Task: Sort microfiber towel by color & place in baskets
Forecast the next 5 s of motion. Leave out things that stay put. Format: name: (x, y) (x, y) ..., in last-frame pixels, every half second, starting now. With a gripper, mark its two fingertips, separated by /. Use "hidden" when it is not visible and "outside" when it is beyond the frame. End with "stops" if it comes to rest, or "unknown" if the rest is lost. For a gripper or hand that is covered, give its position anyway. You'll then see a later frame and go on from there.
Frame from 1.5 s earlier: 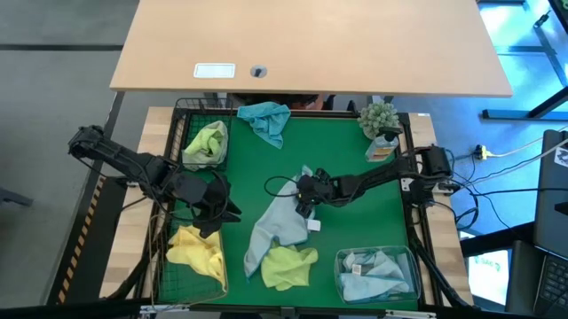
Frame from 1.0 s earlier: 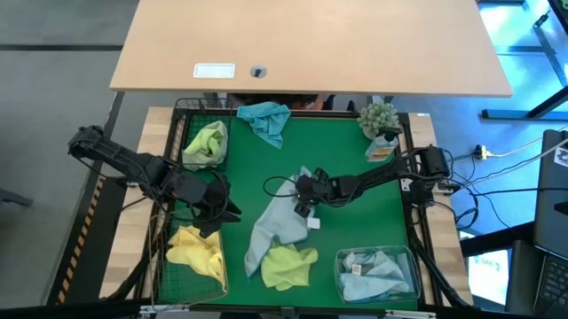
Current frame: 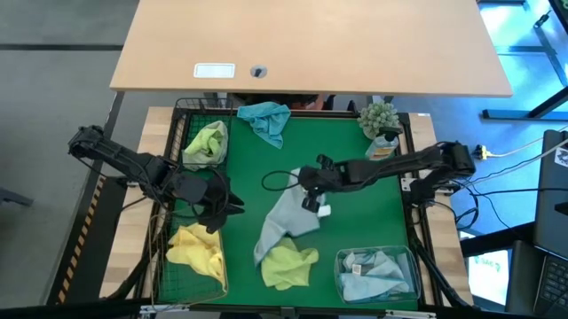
light blue microfiber towel: (290, 214) (308, 206) (325, 197) (344, 194) (363, 237) (388, 265) (387, 271) (379, 273) (373, 274) stops
robot's left gripper: (244, 205)/(244, 211) (246, 196)/(247, 202) (246, 191)/(247, 197) stops
robot's right gripper: (303, 185)/(303, 184) (308, 169)/(308, 169) (326, 161)/(326, 161) (351, 173)/(351, 173) (375, 218)/(375, 218) (412, 256)/(411, 256) (417, 263)/(417, 263) (395, 270)/(395, 269) (375, 273)/(375, 273) (362, 279)/(362, 279) (354, 269)/(354, 269)

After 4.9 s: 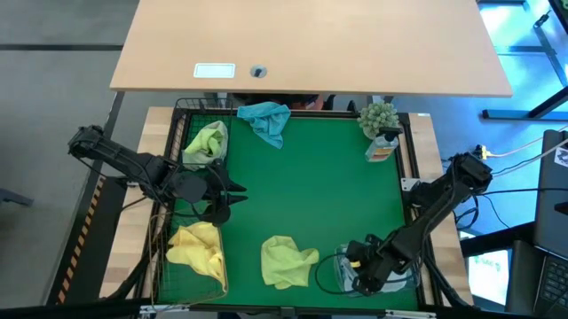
lime green microfiber towel: (287, 263) (287, 263) (287, 263) (287, 263) (287, 263) (287, 263) (287, 263) (286, 262) (286, 261) (285, 253) (282, 219)
robot's left gripper: (246, 191)/(247, 197) (249, 197)/(250, 204) (264, 211)/(263, 219) (271, 228)/(269, 235) (278, 235)/(276, 244) (282, 238)/(281, 247) (283, 240)/(281, 251) (281, 242)/(279, 254) (280, 245)/(279, 250) (279, 240)/(279, 240) (274, 214)/(274, 214)
robot's right gripper: (355, 270)/(355, 269) (356, 275)/(358, 269) (361, 283)/(363, 274) (366, 284)/(368, 274) (349, 268)/(350, 257) (336, 249)/(337, 239) (332, 243)/(334, 233) (332, 243)/(334, 233) (332, 243)/(333, 232) (332, 243)/(333, 232) (329, 234)/(330, 223)

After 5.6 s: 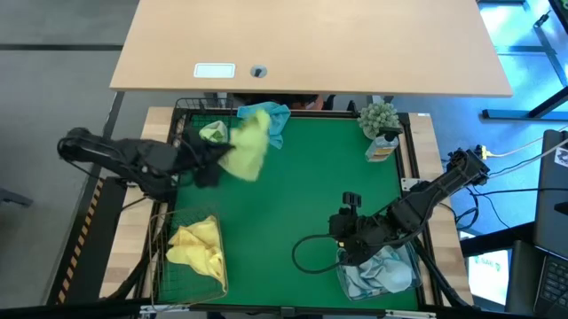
lime green microfiber towel: (247, 147) (217, 129) (203, 124) (203, 127) (209, 130) (210, 131) (211, 131) (209, 132) (205, 131) stops
robot's left gripper: (235, 146)/(235, 147) (200, 121)/(201, 121) (187, 124)/(187, 124) (194, 129)/(194, 129) (201, 132)/(202, 132) (209, 137)/(210, 138) (208, 137)/(209, 138) (203, 132)/(207, 135) (196, 126)/(200, 130) (190, 124)/(196, 128) (175, 131)/(181, 137)

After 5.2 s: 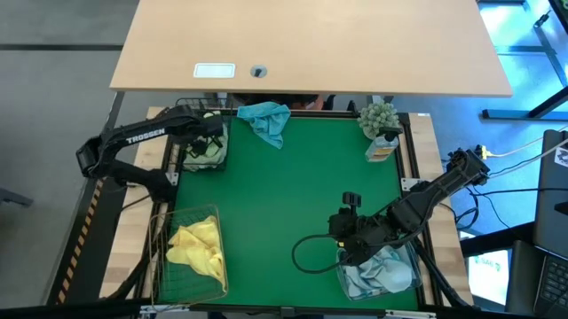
teal microfiber towel: (266, 121) (266, 121) (266, 121) (266, 121) (266, 121) (266, 121) (266, 120) (266, 120) (266, 120) (273, 131) (284, 156)
robot's left gripper: (174, 131)/(180, 136) (178, 137)/(185, 142) (215, 133)/(221, 138) (248, 118)/(254, 123) (263, 121)/(269, 126) (269, 128)/(274, 132) (267, 131)/(273, 135) (269, 133)/(274, 137) (270, 135)/(273, 137) (278, 147)/(279, 147) (291, 160)/(291, 160)
robot's right gripper: (328, 234)/(329, 222) (328, 234)/(329, 223) (328, 234)/(329, 223) (328, 234)/(329, 223) (327, 234)/(328, 223) (325, 235)/(326, 224) (325, 235)/(326, 224) (325, 235)/(326, 224) (325, 235)/(326, 224) (334, 221)/(335, 210) (337, 201)/(339, 191)

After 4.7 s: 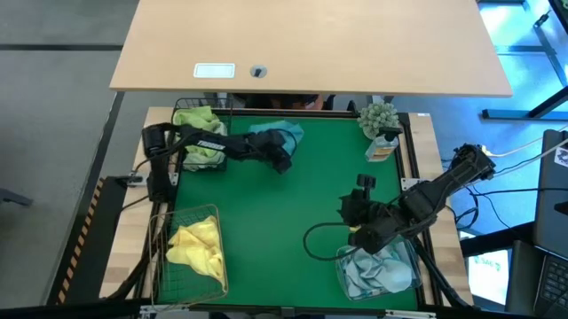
teal microfiber towel: (278, 139) (289, 168) (292, 186) (291, 196) (291, 201) (292, 202) (298, 207) (325, 227) (353, 246) (374, 263) (372, 264)
robot's left gripper: (284, 153)/(284, 153) (291, 164)/(291, 164) (292, 175)/(292, 175) (296, 186)/(296, 186) (298, 190)/(298, 191) (298, 189)/(298, 192) (288, 181)/(288, 187) (264, 180)/(263, 186) (235, 167)/(234, 174) (220, 162)/(219, 169) (210, 163)/(209, 169)
robot's right gripper: (337, 210)/(339, 199) (334, 195)/(336, 185) (306, 190)/(309, 179) (301, 190)/(303, 180) (296, 198)/(297, 189) (297, 194)/(297, 193) (306, 193)/(306, 193) (329, 206)/(329, 206) (368, 241)/(368, 241) (399, 260)/(399, 259) (394, 259)/(394, 258)

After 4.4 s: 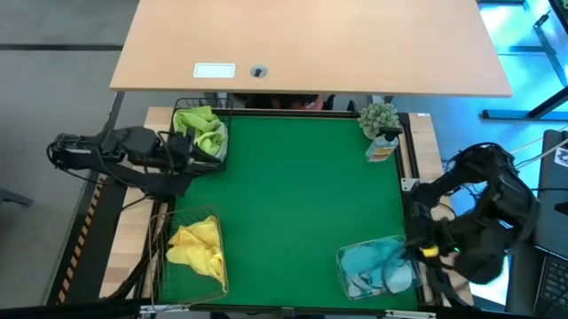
robot's left gripper: (221, 162)/(220, 169) (209, 160)/(209, 167) (215, 173)/(214, 179) (220, 182)/(218, 188) (222, 187)/(221, 193) (223, 186)/(222, 192) (224, 180)/(224, 186) stops
robot's right gripper: (393, 254)/(393, 254) (395, 260)/(395, 259) (378, 264)/(378, 264) (365, 271)/(365, 270) (361, 264)/(361, 263) (361, 266)/(362, 261) (367, 268)/(367, 259) (372, 267)/(372, 258) (384, 266)/(384, 257) (395, 273)/(395, 264) (386, 262)/(385, 253)

